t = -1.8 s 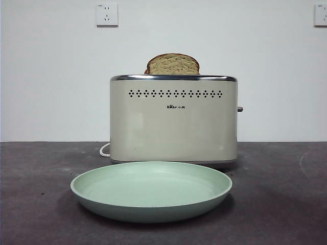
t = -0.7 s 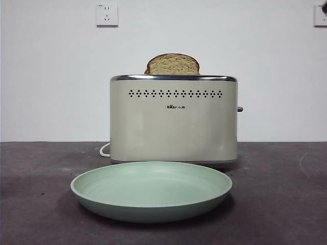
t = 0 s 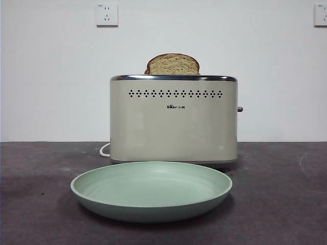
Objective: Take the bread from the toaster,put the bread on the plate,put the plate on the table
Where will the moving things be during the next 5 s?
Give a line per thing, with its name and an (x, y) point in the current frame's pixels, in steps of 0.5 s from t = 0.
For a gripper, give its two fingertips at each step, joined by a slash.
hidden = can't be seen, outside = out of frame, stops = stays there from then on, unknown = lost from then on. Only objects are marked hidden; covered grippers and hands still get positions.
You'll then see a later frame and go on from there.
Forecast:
slice of bread: (173, 89) (173, 89) (173, 89) (173, 89) (173, 89) (173, 89) (173, 89) (168, 54) (136, 15) hidden (35, 2)
left gripper: outside outside outside outside (165, 27)/(142, 42) (172, 46)/(148, 56) (170, 63)/(159, 66) (157, 31)/(154, 31) outside outside outside

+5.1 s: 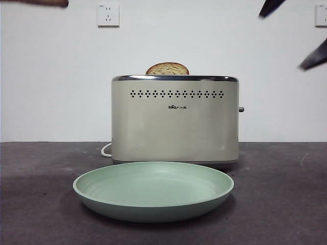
slice of bread: (35, 2) (24, 26) (22, 29) (23, 29) (44, 59) (59, 107) (72, 125) (123, 118) (184, 116) (209, 169) (187, 189)
pale green plate: (151, 191) (151, 191) (149, 191) (109, 159) (62, 135) (54, 135) (68, 135) (119, 124) (183, 119) (207, 173) (185, 193)
left gripper: outside outside outside outside (35, 12)/(28, 14) (53, 64)/(41, 67) (68, 82)/(23, 97) outside outside outside outside
right gripper: (261, 17)/(301, 67) (219, 109)/(265, 143) (215, 163)/(231, 174) (184, 150)/(188, 152) (145, 126)/(150, 128) (136, 123)/(141, 126) (148, 120)/(153, 123) (191, 108)/(196, 110) (243, 104)/(249, 105) (263, 152)/(269, 153) (245, 182)/(250, 183)

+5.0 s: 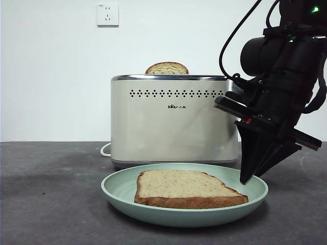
right gripper: (244, 183)/(249, 184) (242, 106)/(278, 125) outside outside outside outside outside outside outside outside outside

